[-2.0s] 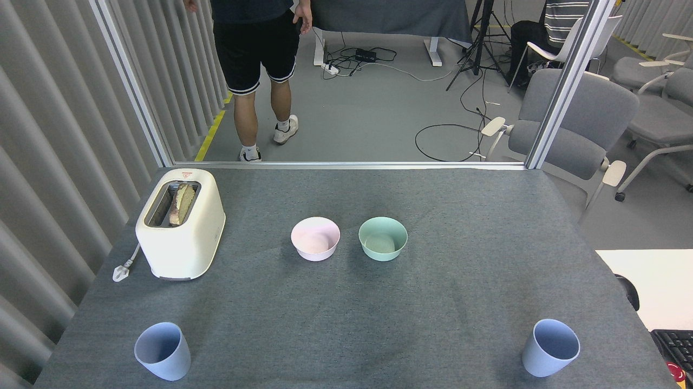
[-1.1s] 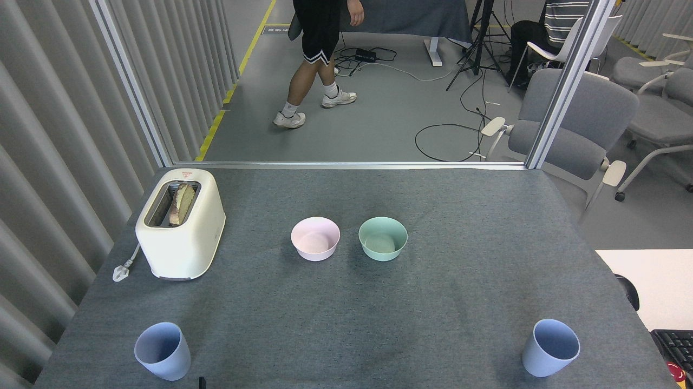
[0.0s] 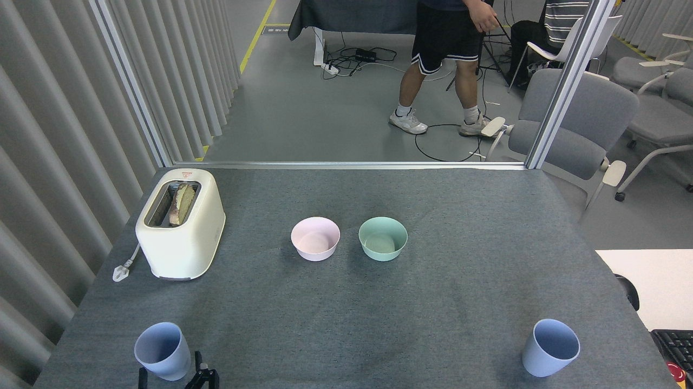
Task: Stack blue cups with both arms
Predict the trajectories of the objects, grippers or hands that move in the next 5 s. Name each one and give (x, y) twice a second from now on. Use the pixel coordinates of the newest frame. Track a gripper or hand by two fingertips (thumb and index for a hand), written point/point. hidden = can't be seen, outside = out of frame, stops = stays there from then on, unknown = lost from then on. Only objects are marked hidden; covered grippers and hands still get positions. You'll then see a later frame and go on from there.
blue cup: (162, 351) (163, 347) (162, 347) (188, 336) (310, 346) (335, 343) stops
left gripper: (143, 368)/(198, 352) (143, 358)/(197, 339) (142, 354)/(191, 335) (169, 348)/(216, 328) (289, 348)/(332, 346) (313, 342)/(356, 346) (310, 345)/(357, 353) (305, 357)/(352, 371) (244, 382)/(295, 388) (177, 381)/(229, 387) outside
hand on the right: (497, 21)/(492, 31) (486, 37)/(480, 44) (601, 62)/(596, 68) (646, 78)/(639, 89) (620, 76)/(612, 82) outside outside outside outside outside outside

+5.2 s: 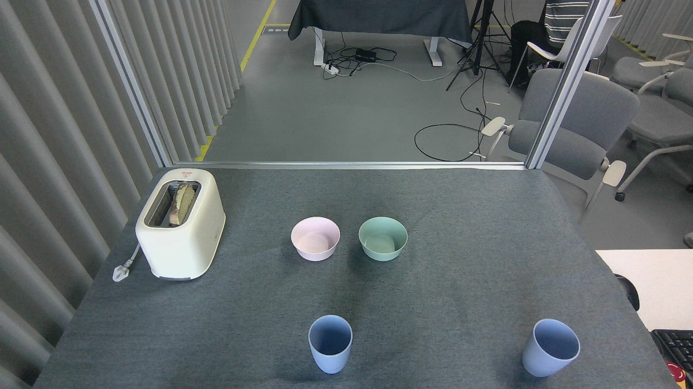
blue cup: (551, 348) (551, 348) (551, 348) (551, 347) (537, 325) (425, 260) (363, 279) (346, 306) (343, 313) (341, 316) (336, 320)
right gripper: outside (518, 374)/(572, 376) (519, 362)/(572, 365) (521, 352)/(570, 359) (509, 330)/(553, 338) (403, 273)/(444, 271) (341, 296)/(385, 288) (323, 324)/(369, 314) (322, 330)/(367, 320) (318, 332)/(364, 321) (313, 334)/(360, 322)
hand on the left: outside outside outside outside (684, 110)/(689, 122) outside outside outside outside (651, 91)/(652, 102) (608, 79)/(611, 88)
hand on the right: outside outside outside outside outside outside outside outside (636, 68)/(625, 74) (597, 56)/(589, 62) (547, 46)/(542, 52)

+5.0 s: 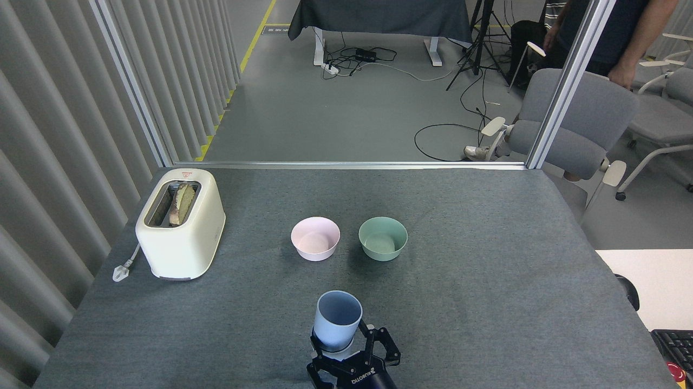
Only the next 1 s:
right gripper: (313, 334)/(361, 322) (324, 310)/(374, 290) (441, 350)/(493, 344)
hand on the left: (609, 79)/(612, 89) (568, 61)/(571, 70) outside
hand on the right: (548, 46)/(544, 52) (498, 40)/(490, 44) outside

